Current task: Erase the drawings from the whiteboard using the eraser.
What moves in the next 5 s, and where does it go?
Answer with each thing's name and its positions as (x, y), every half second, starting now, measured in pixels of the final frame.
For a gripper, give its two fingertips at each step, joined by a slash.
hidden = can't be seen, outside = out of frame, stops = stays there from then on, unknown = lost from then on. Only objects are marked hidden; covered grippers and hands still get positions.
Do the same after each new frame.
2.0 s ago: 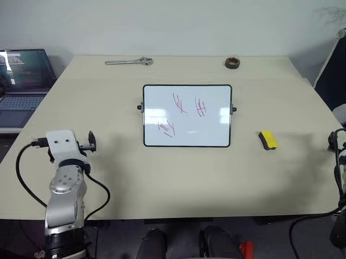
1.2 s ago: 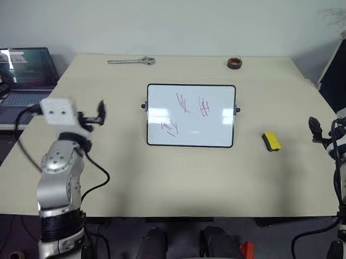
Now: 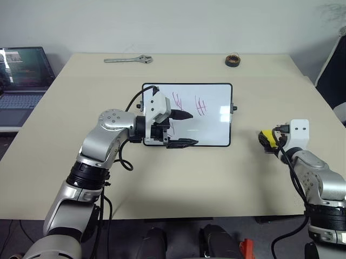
yellow and black eraser: (268, 139) (247, 125) (227, 110) (208, 105) (204, 112) (200, 98) (199, 106) (206, 111) (213, 102) (205, 115) (205, 120)
left gripper: (193, 117)/(198, 141) (182, 115)/(191, 138) (171, 113)/(183, 134) (165, 117)/(178, 138) (166, 120)/(178, 140) (167, 119)/(179, 140) (167, 120)/(179, 141) (168, 120)/(179, 141) (167, 124)/(178, 144) (165, 126)/(177, 146) (164, 127)/(175, 147)
right gripper: (259, 134)/(274, 132) (238, 121)/(252, 118) (217, 108)/(231, 104) (200, 105)/(212, 100) (198, 115)/(209, 108) (194, 101)/(204, 94) (194, 109)/(203, 102) (201, 114)/(209, 106) (207, 106)/(216, 98) (201, 120)/(208, 111) (201, 125)/(207, 115)

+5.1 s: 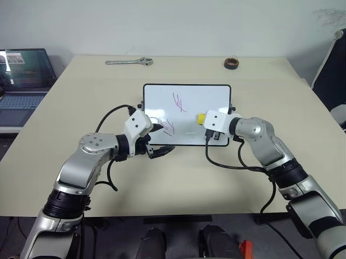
yellow and black eraser: (205, 120) (205, 117) (201, 119) (192, 114) (176, 100) (173, 95) (174, 93) (178, 99) (182, 104) (186, 119) (195, 127)
left gripper: (164, 127)/(175, 147) (153, 115)/(168, 134) (134, 114)/(152, 129) (119, 113)/(140, 125) (121, 114)/(142, 126) (127, 116)/(146, 130) (128, 118)/(148, 132) (130, 118)/(149, 132) (132, 119)/(150, 133) (130, 121)/(149, 135) (124, 125)/(142, 139)
right gripper: (201, 125)/(208, 115) (197, 120)/(207, 111) (189, 119)/(201, 112) (180, 113)/(193, 108) (168, 102)/(178, 95) (168, 99)/(177, 91) (169, 97)/(178, 89) (174, 103)/(181, 94) (178, 108)/(185, 99) (181, 123)/(187, 113) (187, 129)/(195, 121)

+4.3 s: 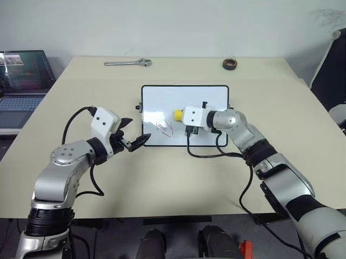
yellow and black eraser: (182, 116) (191, 124) (201, 131) (210, 141) (174, 130) (165, 128) (158, 119) (160, 124) (165, 129) (169, 118) (171, 118)
left gripper: (133, 119)/(151, 134) (126, 123)/(145, 137) (120, 128)/(139, 141) (114, 133)/(133, 146) (114, 136)/(133, 150) (118, 137)/(136, 150) (121, 137)/(138, 151) (121, 136)/(139, 150) (122, 135)/(139, 149) (124, 134)/(141, 149) (125, 136)/(141, 150)
right gripper: (179, 121)/(183, 111) (185, 127)/(191, 118) (190, 133)/(199, 125) (195, 143)/(207, 135) (166, 134)/(174, 124) (162, 133)/(165, 122) (156, 124)/(159, 113) (158, 129)/(161, 119) (163, 135)/(164, 124) (166, 123)/(169, 112) (168, 123)/(171, 112)

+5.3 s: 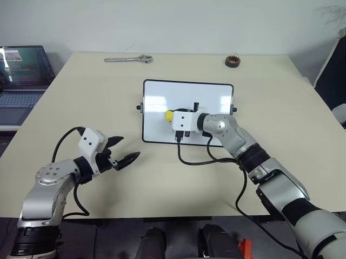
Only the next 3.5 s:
yellow and black eraser: (174, 117) (171, 122) (169, 128) (177, 119) (194, 110) (242, 129) (260, 141) (267, 141)
left gripper: (124, 137)/(141, 152) (124, 139)/(140, 154) (124, 141)/(140, 156) (131, 138)/(146, 153) (143, 131)/(156, 149) (187, 128)/(195, 150) (210, 132)/(214, 156) (172, 128)/(184, 149)
right gripper: (170, 121)/(173, 111) (168, 127)/(170, 116) (166, 133)/(168, 122) (171, 123)/(176, 113) (184, 110)/(195, 102) (232, 127)/(246, 123) (251, 138)/(267, 135) (255, 140)/(277, 135)

